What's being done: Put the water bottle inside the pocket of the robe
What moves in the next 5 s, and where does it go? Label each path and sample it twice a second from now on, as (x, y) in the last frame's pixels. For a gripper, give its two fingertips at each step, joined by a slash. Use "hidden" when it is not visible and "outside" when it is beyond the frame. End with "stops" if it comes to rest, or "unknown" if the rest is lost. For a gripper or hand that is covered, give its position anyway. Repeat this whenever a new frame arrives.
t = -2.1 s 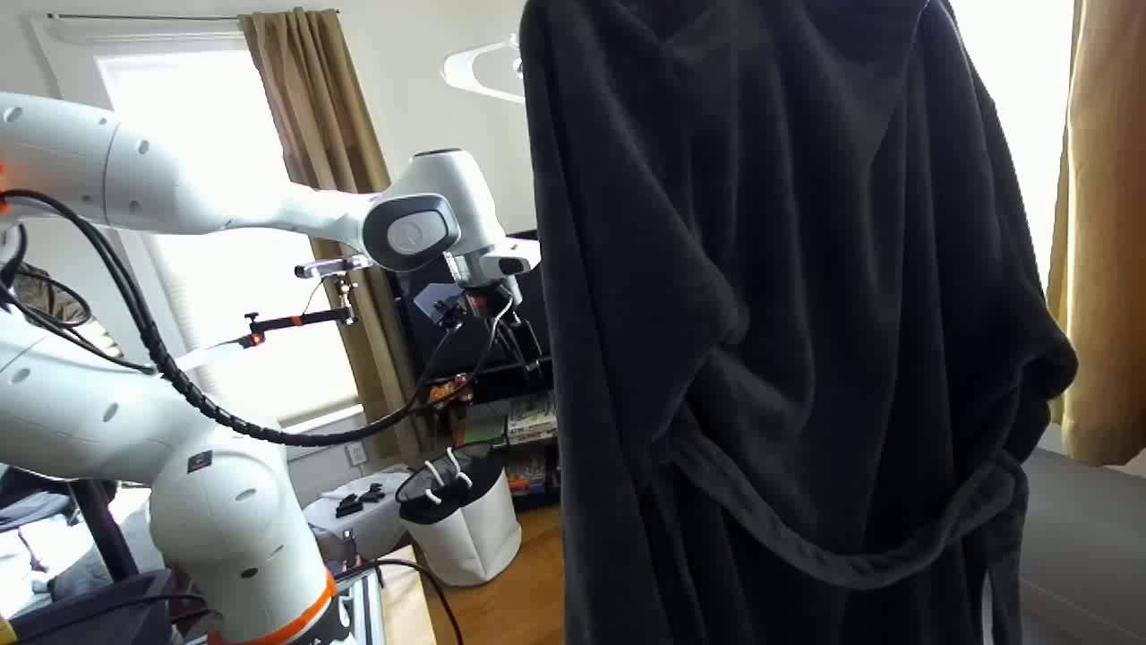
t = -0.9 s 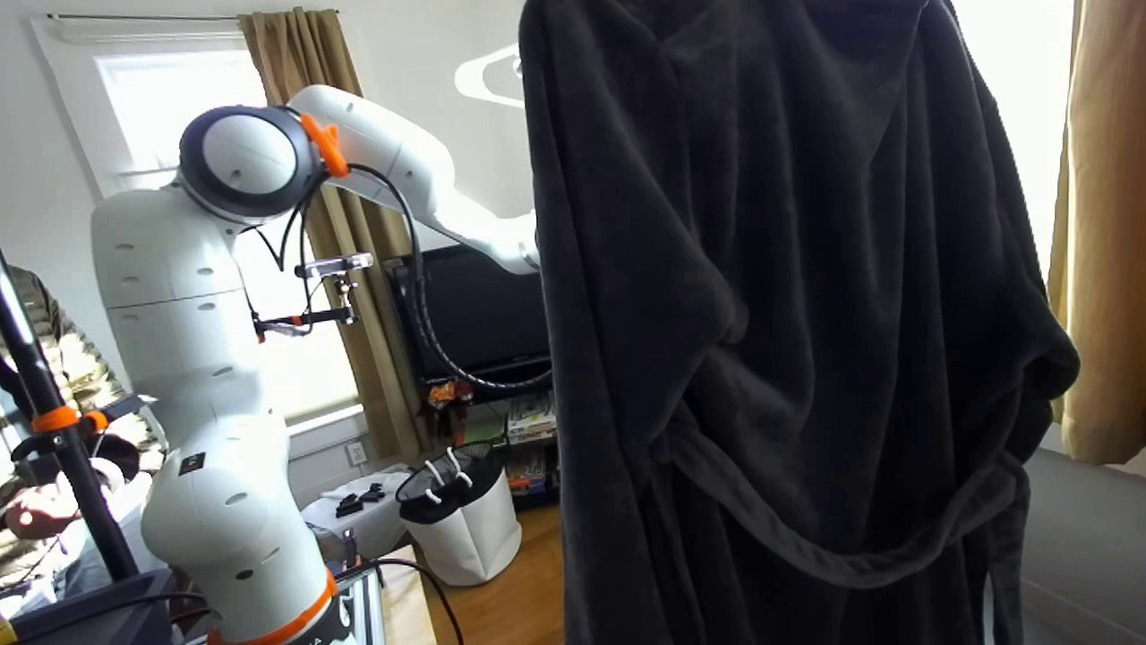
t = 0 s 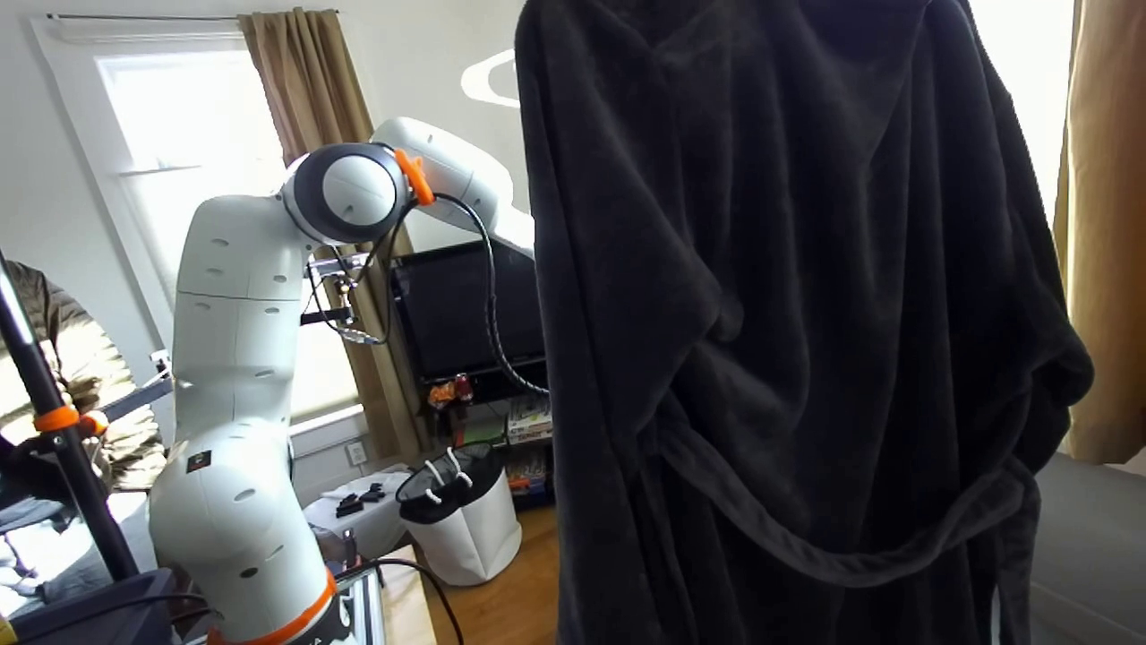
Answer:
black two-finger gripper: (657, 357)/(686, 353) (669, 388)/(698, 385) (676, 432)/(705, 429) (681, 466)/(710, 462) (684, 477)/(713, 473) (685, 488)/(714, 484) (687, 500)/(715, 496) (688, 512)/(717, 508) (690, 525)/(719, 521) stops

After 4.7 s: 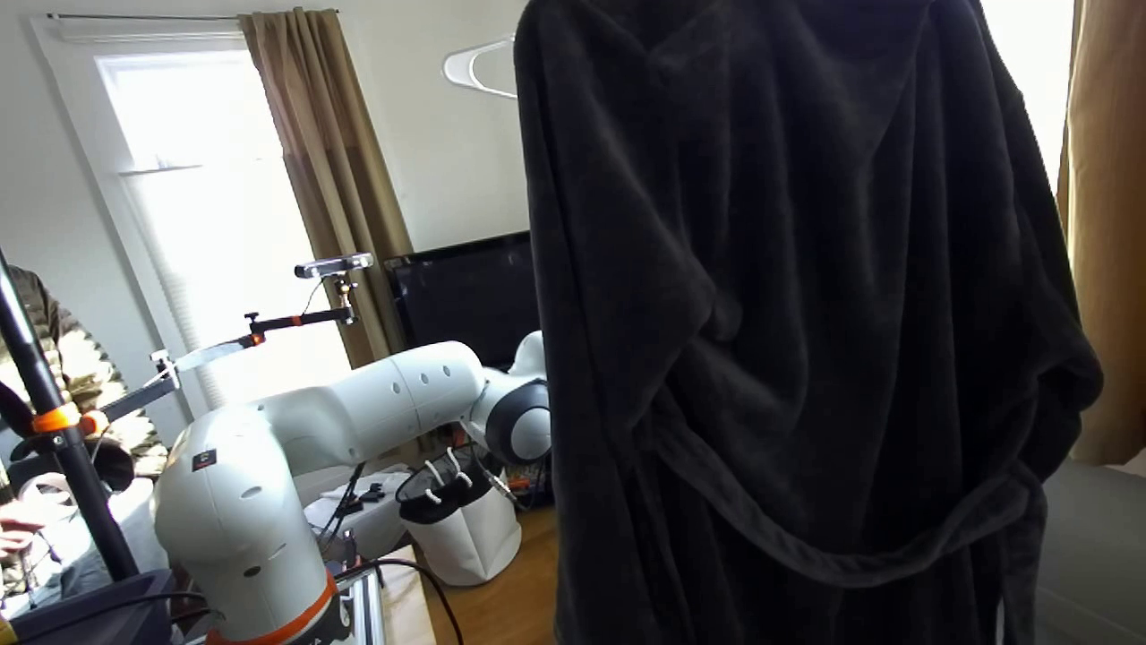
black two-finger gripper: (691, 530)/(720, 527) (698, 530)/(713, 528) (700, 530)/(711, 529) (700, 530)/(711, 529) (700, 527)/(711, 525) (700, 503)/(710, 501) (698, 465)/(709, 464) (696, 443)/(707, 441) (695, 421)/(705, 419) (686, 370)/(696, 368) (684, 360)/(695, 358)

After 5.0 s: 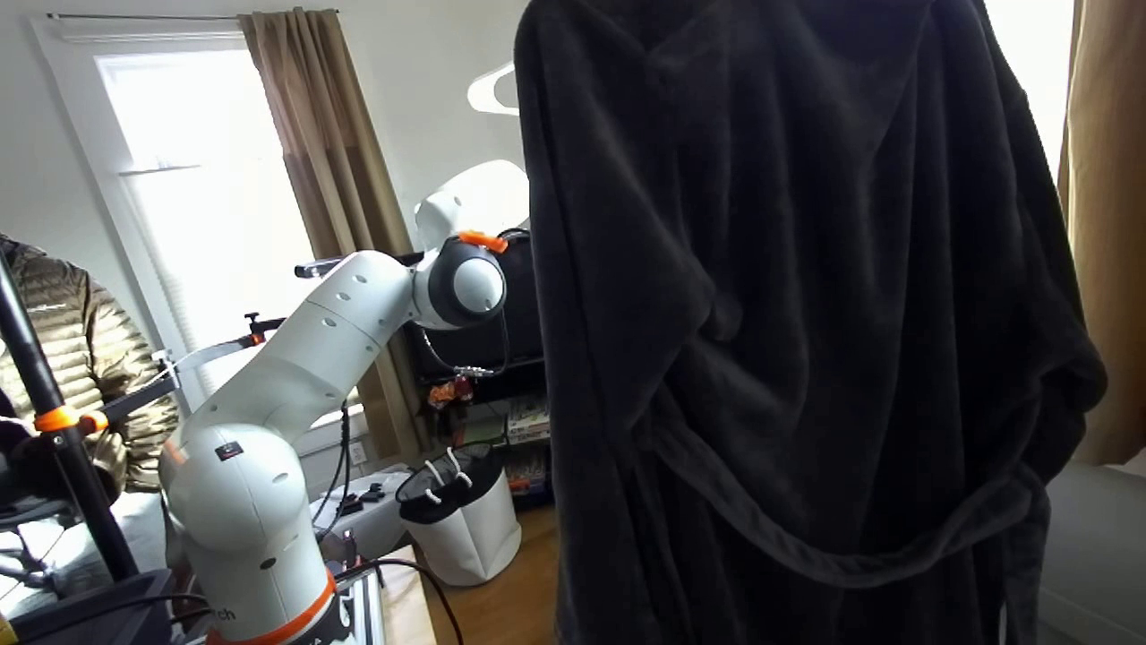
white plastic hanger: (580, 68) (584, 69) (570, 59) (567, 48) (572, 44) (571, 41) (571, 47) (571, 53) (567, 49) (573, 51) hidden
black two-finger gripper: (684, 360)/(695, 358) (680, 343)/(691, 341) (677, 331)/(687, 329) (675, 329)/(686, 327) (674, 326)/(684, 324) (670, 320)/(681, 318) (663, 314)/(674, 313) (657, 309)/(668, 307) (637, 297)/(648, 296) (602, 297)/(613, 295) (555, 305)/(565, 303)

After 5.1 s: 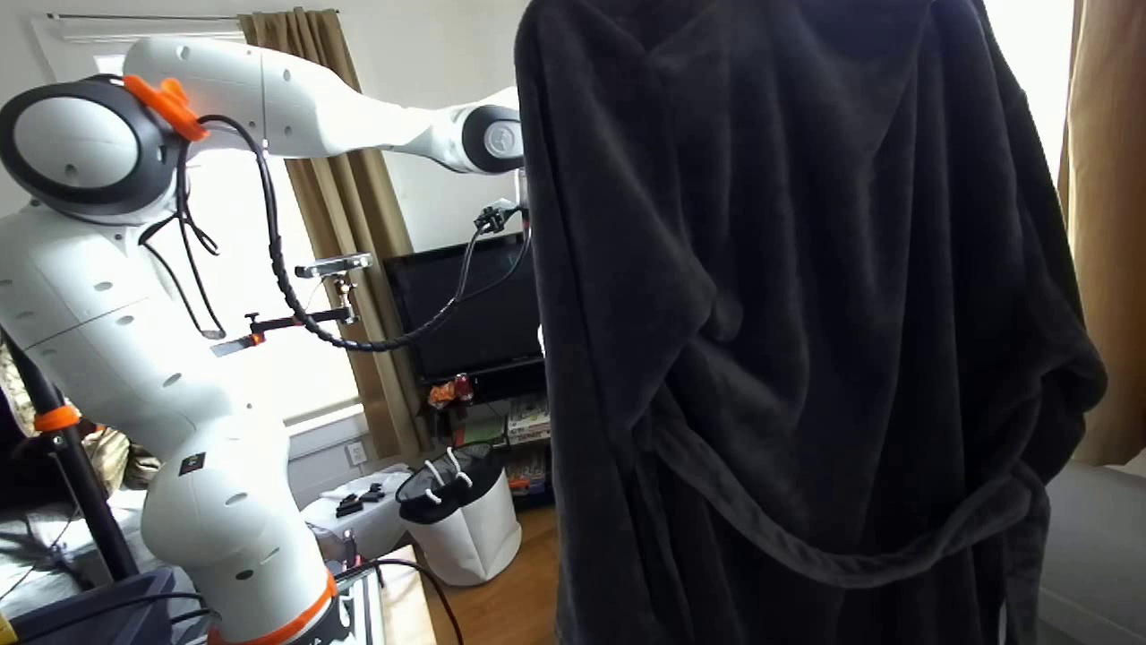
clear plastic water bottle: (562, 373) hidden hidden hidden hidden hidden hidden (608, 354) (593, 398) (602, 384) hidden
dark gray bathrobe: (797, 322) (797, 322) (794, 324) (792, 325) (788, 326) (775, 322) stops
white plastic hanger: hidden (564, 25) (571, 27) (578, 29) (585, 30) hidden (587, 29) (573, 23) (569, 39) (564, 37) (568, 48)
black two-finger gripper: (548, 306)/(559, 305) (555, 300)/(565, 298) (569, 297)/(580, 294) (584, 294)/(595, 291) (602, 292)/(614, 288) (618, 295)/(631, 291) (600, 281)/(612, 278) (584, 284)/(597, 280) (564, 317)/(577, 314) (571, 306)/(583, 301) (575, 304)/(587, 298)

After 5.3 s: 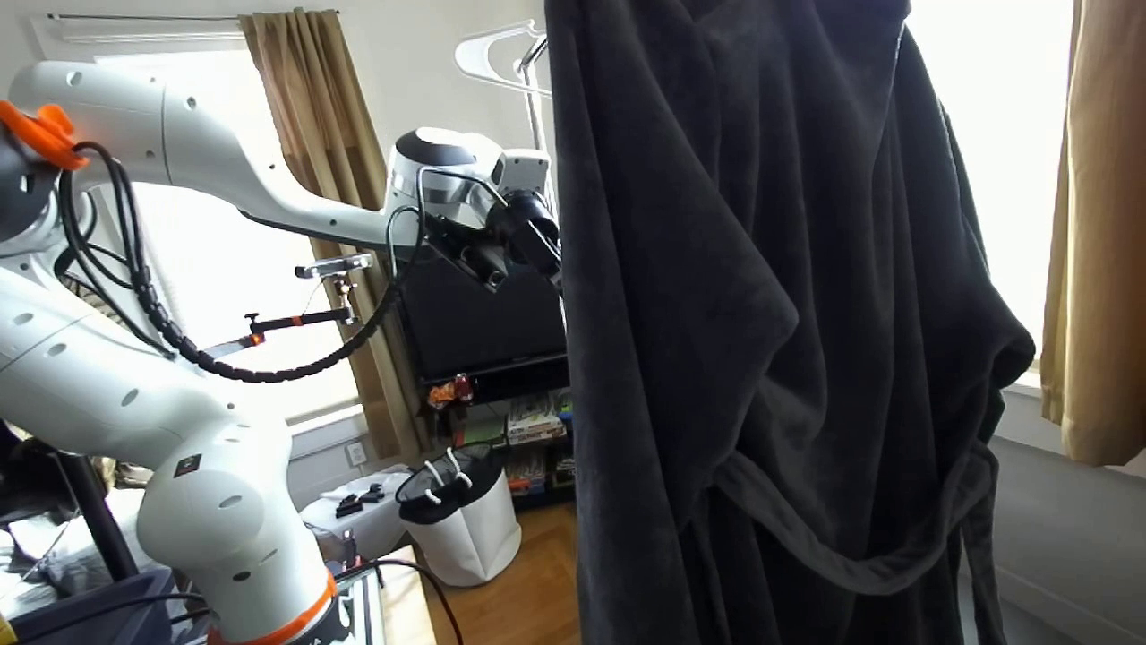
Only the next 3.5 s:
dark gray bathrobe: (772, 324) (790, 326) (811, 330) (803, 327) (795, 325) (796, 322) (833, 318) (849, 315)
white plastic hanger: (573, 59) (571, 56) (587, 68) (585, 66) (582, 64) (579, 62) (584, 60) (605, 64)
black two-finger gripper: (577, 305)/(589, 299) (630, 353)/(642, 348) (688, 385)/(700, 380) (678, 387)/(695, 381) (668, 389)/(690, 382) (642, 380)/(669, 373) (564, 340)/(595, 331) (532, 331)/(566, 317)

